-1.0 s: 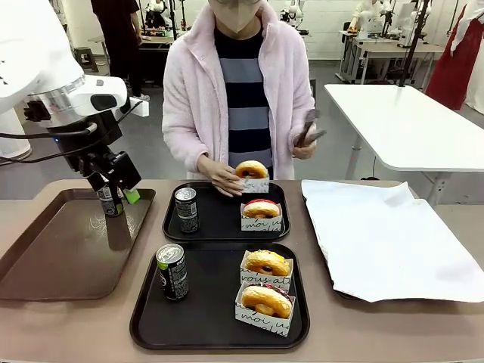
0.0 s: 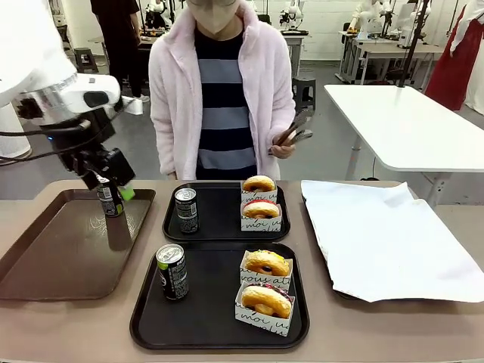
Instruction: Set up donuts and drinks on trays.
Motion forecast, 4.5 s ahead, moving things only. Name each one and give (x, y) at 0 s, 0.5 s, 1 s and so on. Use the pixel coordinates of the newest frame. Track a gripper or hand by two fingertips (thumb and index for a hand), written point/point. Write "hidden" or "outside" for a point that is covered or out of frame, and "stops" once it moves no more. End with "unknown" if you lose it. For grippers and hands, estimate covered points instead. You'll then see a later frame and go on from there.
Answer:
metal tongs: (293, 133) (286, 131) (290, 134) (296, 137) (299, 141) (296, 142) stops
hand on the right: (277, 138)/(282, 147) (270, 137)/(276, 145) (273, 140)/(278, 149) (280, 142)/(285, 152) stops
robot's left gripper: (126, 197)/(95, 187) (31, 170)/outside (2, 167)/outside (2, 165)/outside outside outside outside outside stops

